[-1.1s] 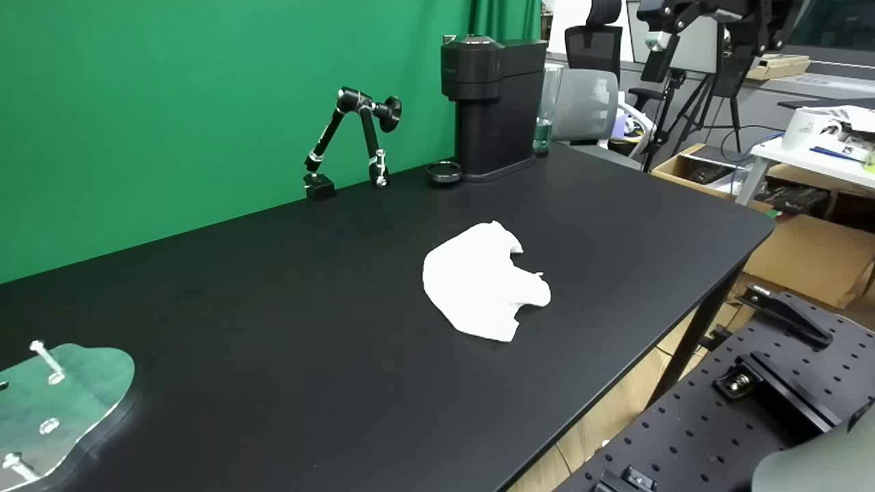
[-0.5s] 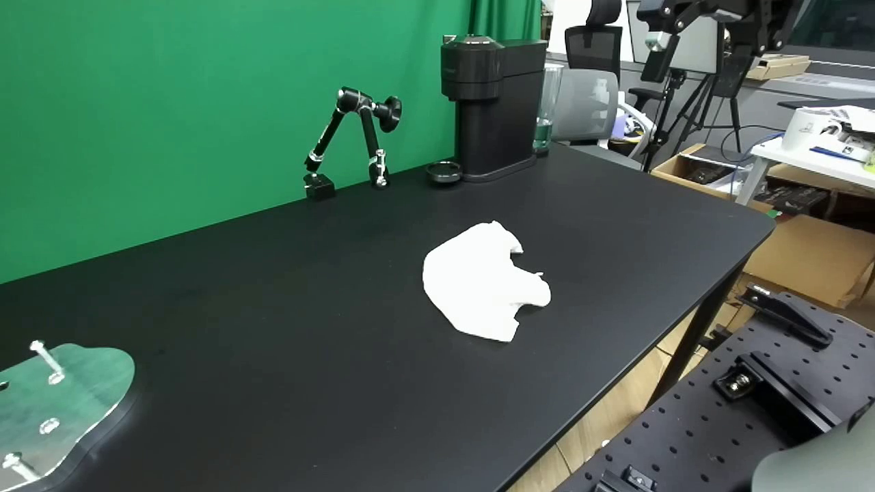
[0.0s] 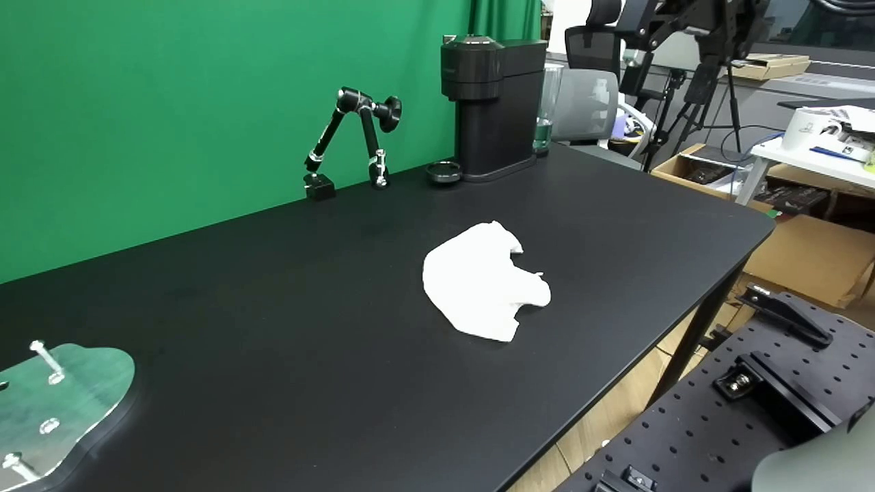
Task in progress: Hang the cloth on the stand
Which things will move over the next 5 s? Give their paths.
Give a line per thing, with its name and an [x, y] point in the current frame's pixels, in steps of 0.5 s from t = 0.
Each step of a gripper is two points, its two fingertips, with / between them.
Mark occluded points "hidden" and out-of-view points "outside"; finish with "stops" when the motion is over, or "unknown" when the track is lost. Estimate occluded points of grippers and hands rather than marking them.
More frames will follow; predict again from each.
white cloth: [480, 282] [480, 282] [480, 282] [480, 282] [480, 282] [480, 282] [478, 280] [464, 242] [422, 194] [367, 147] [365, 153]
black two-finger gripper: [629, 90]/[696, 102] [535, 167]/[585, 154] [518, 198]/[563, 179] [506, 227]/[551, 205] [496, 248]/[538, 231] [489, 258]/[517, 251] [478, 241]/[489, 238] [442, 178]/[449, 175] [391, 109]/[400, 105] [338, 44]/[348, 39] [338, 57]/[348, 53]

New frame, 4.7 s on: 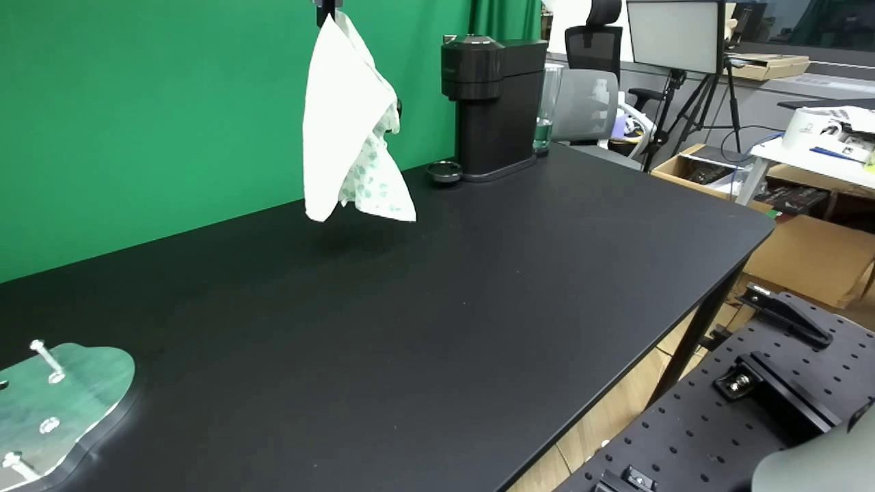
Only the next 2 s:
white cloth: [351, 134] [375, 169] [381, 179] [383, 192] [384, 204]
black two-finger gripper: [321, 26]/[332, 21] [350, 81]/[359, 79] [351, 93]/[358, 92] [334, 92]/[363, 90] [317, 91]/[368, 89]

